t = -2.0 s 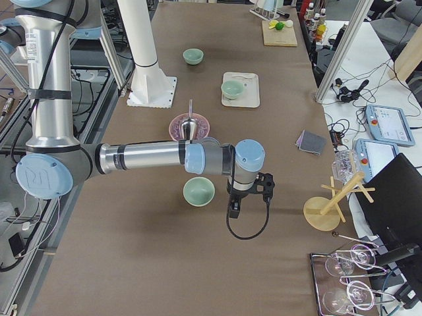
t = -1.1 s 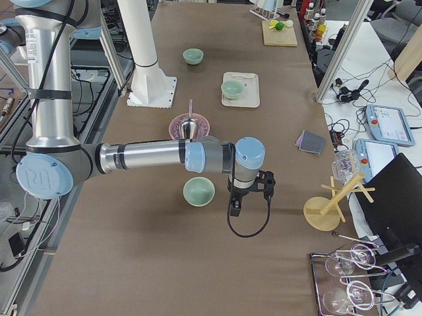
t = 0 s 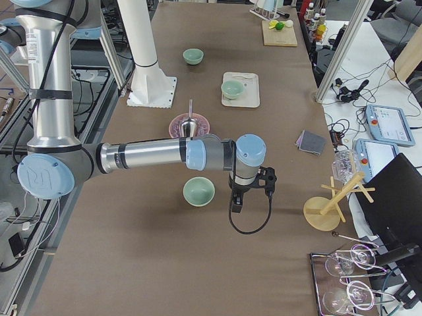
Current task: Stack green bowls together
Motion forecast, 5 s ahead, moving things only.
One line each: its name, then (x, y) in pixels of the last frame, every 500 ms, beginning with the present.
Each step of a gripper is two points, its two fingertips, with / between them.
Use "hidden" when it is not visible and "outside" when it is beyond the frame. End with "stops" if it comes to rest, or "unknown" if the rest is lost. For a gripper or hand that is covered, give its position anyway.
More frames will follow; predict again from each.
robot's left gripper: outside outside outside outside outside outside (246, 9)/(244, 15) (238, 26)/(237, 31) (219, 37)/(219, 42) (206, 40)/(205, 46) (199, 46)/(199, 52)
robot's right gripper: (236, 186)/(235, 208) (237, 184)/(235, 206) (237, 184)/(235, 206) (237, 184)/(235, 206) (237, 183)/(235, 206) (236, 183)/(234, 205) (236, 181)/(234, 203) stops

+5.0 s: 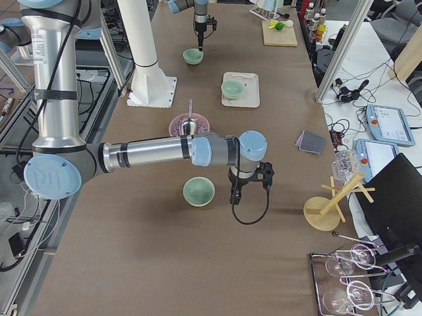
green bowl: (193, 57) (193, 57) (193, 57) (193, 57) (193, 57) (193, 57) (195, 57) (200, 54) (206, 51) (213, 53) (221, 55)
robot's left gripper: (199, 45)/(199, 51) (198, 46)/(198, 52) (197, 47)/(196, 52) (194, 49)/(193, 54) (194, 50)/(193, 53) (194, 51)/(193, 53) (194, 51)/(194, 52) (195, 49)/(195, 49) (203, 45)/(203, 45) (216, 48)/(216, 49) (221, 49)/(221, 49)
robot's right gripper: (234, 179)/(233, 200) (234, 179)/(233, 200) (234, 179)/(233, 200) (234, 179)/(232, 200) (234, 179)/(232, 200) (234, 179)/(232, 200) (234, 178)/(232, 200) (234, 178)/(232, 200) (238, 178)/(236, 199) (234, 180)/(232, 201) (214, 192)/(212, 212)

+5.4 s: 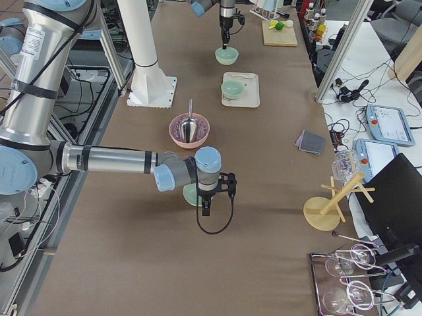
green bowl: (227, 56) (227, 56) (228, 55) (228, 55) (228, 55) (229, 56) (229, 56) (230, 59) (232, 63) (233, 67) (233, 72)
green bowl: (198, 192) (198, 192) (198, 192) (198, 192) (199, 190) (200, 189) (200, 188) (205, 182) (210, 176) (215, 169) (219, 166)
robot's left gripper: (223, 50)/(223, 50) (223, 49)/(223, 50) (224, 49)/(224, 49) (224, 49)/(224, 49) (224, 49)/(224, 49) (224, 49)/(224, 50) (224, 49)/(224, 50) (225, 51)/(225, 51) (229, 55)/(229, 55) (230, 61)/(230, 61) (228, 67)/(228, 68)
robot's right gripper: (206, 192)/(206, 213) (204, 190)/(205, 209) (202, 190)/(203, 208) (200, 196)/(201, 209) (199, 200)/(200, 210) (199, 204)/(200, 206) (200, 202)/(201, 203) (205, 191)/(205, 192) (211, 186)/(211, 187) (217, 181)/(217, 182) (223, 176)/(223, 176)

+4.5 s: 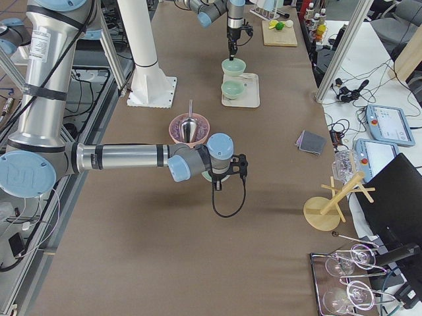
green bowl: (233, 67) (233, 73) (232, 78) (232, 81) (231, 84) (232, 85) stops
green bowl: (216, 169) (219, 165) (223, 162) stops
robot's left gripper: (229, 61)/(230, 61) (228, 68)/(228, 68) (228, 72)/(229, 72) (229, 75)/(230, 76) (228, 77)/(228, 77) (229, 78)/(229, 78) stops
robot's right gripper: (217, 181)/(217, 182) (223, 175)/(224, 176) stops

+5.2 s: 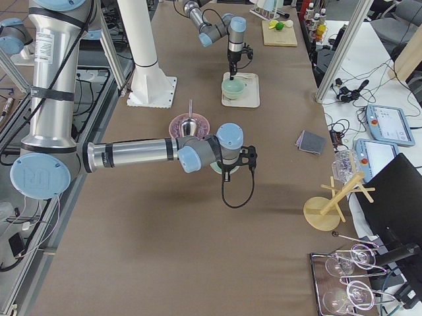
green bowl: (225, 161) (225, 161) (225, 161) (228, 151) (233, 138) (233, 109) (233, 82) (233, 79) (234, 78) (237, 79) (237, 81)
robot's left gripper: (230, 80)/(230, 81) (230, 80)/(230, 81) (231, 80)/(231, 81) (232, 75)/(234, 81) (236, 62)/(238, 68) (238, 47)/(239, 53) (238, 41)/(238, 47) (239, 37)/(238, 44) stops
robot's right gripper: (225, 173)/(225, 174) (225, 173)/(225, 174) (225, 173)/(225, 174) (227, 170)/(227, 171) (234, 146)/(234, 147) (237, 105)/(237, 105) (231, 88)/(231, 89) (232, 85)/(232, 86) (235, 85)/(235, 85) stops

